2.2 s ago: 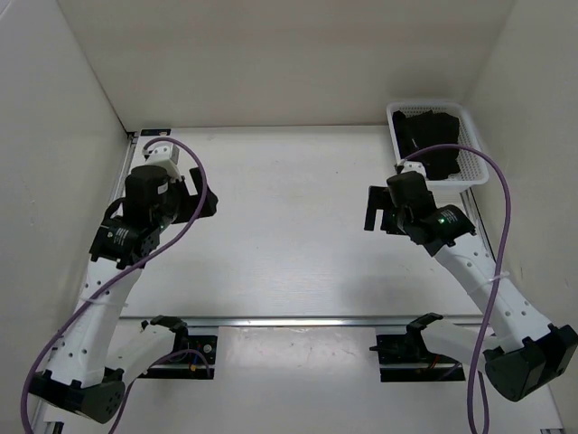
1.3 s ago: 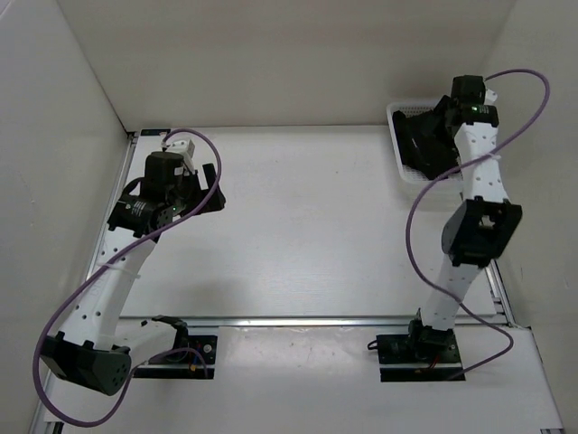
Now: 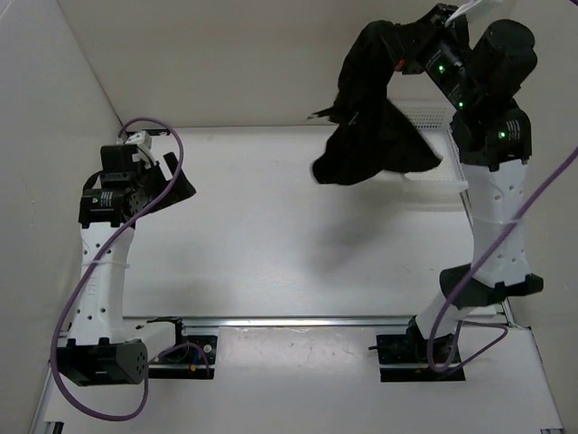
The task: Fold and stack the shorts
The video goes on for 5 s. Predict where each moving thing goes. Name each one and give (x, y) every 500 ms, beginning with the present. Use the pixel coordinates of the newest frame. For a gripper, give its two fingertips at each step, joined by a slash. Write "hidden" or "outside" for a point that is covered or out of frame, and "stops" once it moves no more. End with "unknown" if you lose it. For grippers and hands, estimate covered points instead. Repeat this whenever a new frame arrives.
black shorts: (372, 125) (296, 246) (299, 247) (302, 245) (308, 242) (315, 239) (306, 221) (274, 174) (294, 206) stops
robot's left gripper: (164, 201)/(193, 189) (169, 214)/(197, 201) (200, 267)/(221, 254) (217, 270)/(239, 254) (233, 260)/(256, 249) (249, 261)/(273, 253) (248, 218)/(248, 218) (189, 111)/(189, 111) (211, 178)/(227, 170) (257, 250)/(282, 247) (274, 253)/(274, 253)
robot's right gripper: (383, 29)/(383, 29) (346, 174)/(367, 182) (308, 268)/(330, 271) (263, 299)/(281, 288) (308, 282)/(308, 282) (335, 270)/(335, 270) (355, 239)/(355, 239) (374, 150)/(374, 150) (366, 214)/(386, 216) (366, 232)/(388, 244) (372, 226)/(391, 241)

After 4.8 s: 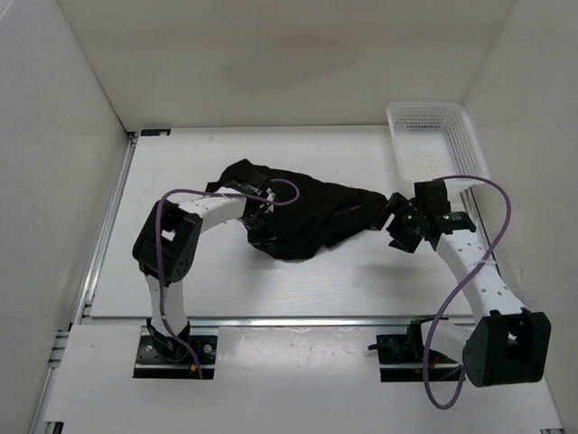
black shorts: (294, 206) (286, 206) (280, 210) (283, 196) (287, 182) (285, 224) (284, 228) (284, 213) (284, 164) (286, 231) (287, 235)
robot's left gripper: (274, 254)/(276, 254) (236, 220)/(236, 220) (230, 229)/(230, 229) (200, 162)/(200, 162) (186, 175)/(186, 175) (192, 268)/(208, 253) (196, 283)/(212, 262) (213, 266)/(213, 266) (190, 152)/(190, 152) (188, 258)/(208, 239) (218, 178)/(237, 168)
robot's right gripper: (370, 227)/(389, 242) (366, 226)/(383, 241) (349, 224)/(356, 235) (346, 137)/(346, 137) (342, 185)/(342, 186) (359, 252)/(378, 267) (350, 257)/(365, 275) (351, 242)/(351, 242) (361, 151)/(361, 151) (348, 260)/(373, 269) (367, 201)/(381, 207)

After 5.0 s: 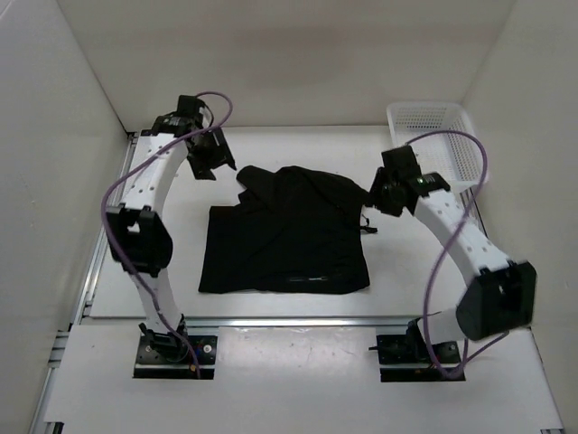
black shorts: (287, 235) (287, 235) (287, 234) (286, 221) (276, 194) (276, 193) (277, 192) (285, 182) (293, 224) (294, 238) (294, 238)
robot's left gripper: (216, 178)/(235, 168) (229, 185)/(251, 177) (248, 184)/(248, 184) (210, 148)/(210, 148) (198, 199)/(216, 189) (185, 235)/(207, 221) (205, 229)/(205, 229) (198, 183)/(198, 183) (197, 276)/(218, 260) (205, 227)/(220, 219) (198, 295)/(219, 278)
robot's right gripper: (368, 204)/(381, 209) (350, 193)/(369, 201) (357, 201)/(357, 201) (362, 172)/(362, 172) (347, 172)/(367, 179) (351, 207)/(373, 219) (338, 224)/(344, 228) (353, 180)/(353, 180) (365, 273)/(384, 284) (367, 250)/(384, 260) (358, 290)/(377, 307)

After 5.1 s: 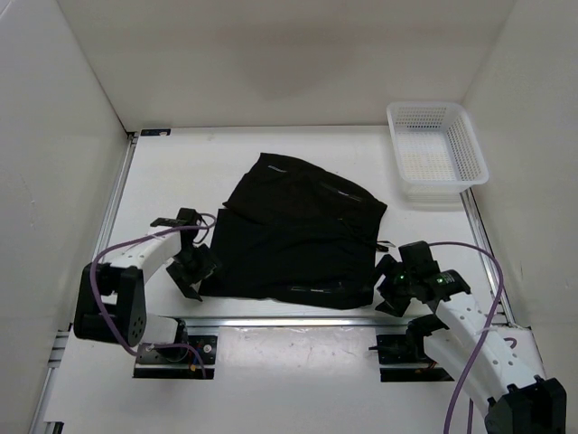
black shorts: (294, 238) (295, 236) (298, 224) (302, 204) (301, 196) (301, 197) (301, 198) (298, 200) (292, 216) (286, 234) (287, 232)
robot's left gripper: (201, 299)/(222, 282) (215, 289)/(215, 289) (218, 247)/(218, 247) (232, 171)/(232, 171) (255, 144)/(255, 144) (234, 157)/(256, 145) (222, 193)/(246, 183) (234, 199)/(234, 199) (216, 237)/(219, 235) (195, 238)/(220, 225) (189, 232)/(214, 219)
robot's right gripper: (357, 289)/(375, 306) (360, 295)/(363, 299) (363, 283)/(363, 283) (374, 251)/(374, 251) (383, 214)/(383, 214) (375, 180)/(390, 197) (364, 225)/(380, 247) (366, 230)/(366, 230) (370, 248)/(377, 255) (365, 259)/(383, 279) (366, 259)/(366, 259)

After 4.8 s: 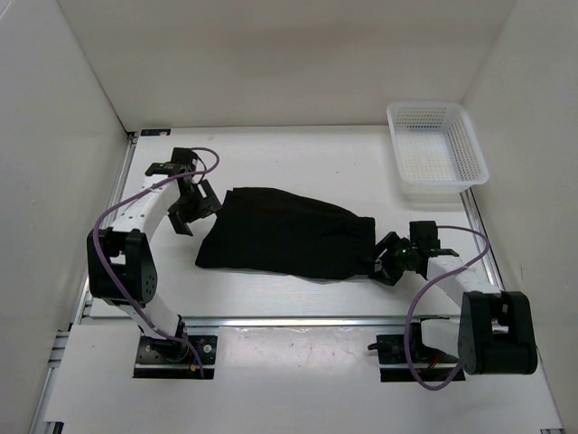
black shorts: (286, 234) (286, 228) (283, 226) (268, 225) (258, 225) (257, 225) (257, 225) (257, 225) (255, 225) (248, 223) (242, 223)
robot's left gripper: (192, 233)/(218, 220) (189, 232)/(213, 220) (217, 237)/(217, 237) (225, 234)/(225, 234) (218, 235)/(223, 232) (178, 211)/(196, 199) (222, 220)/(243, 216) (239, 188)/(257, 185) (253, 202)/(256, 202) (240, 189)/(243, 188) (201, 207)/(225, 200)
robot's right gripper: (359, 259)/(369, 274) (374, 229)/(374, 229) (358, 206)/(358, 206) (289, 191)/(289, 191) (244, 208)/(245, 207) (241, 214)/(258, 207) (306, 218)/(329, 224) (306, 216)/(327, 223) (319, 217)/(340, 226) (320, 219)/(341, 227) (317, 222)/(339, 230)

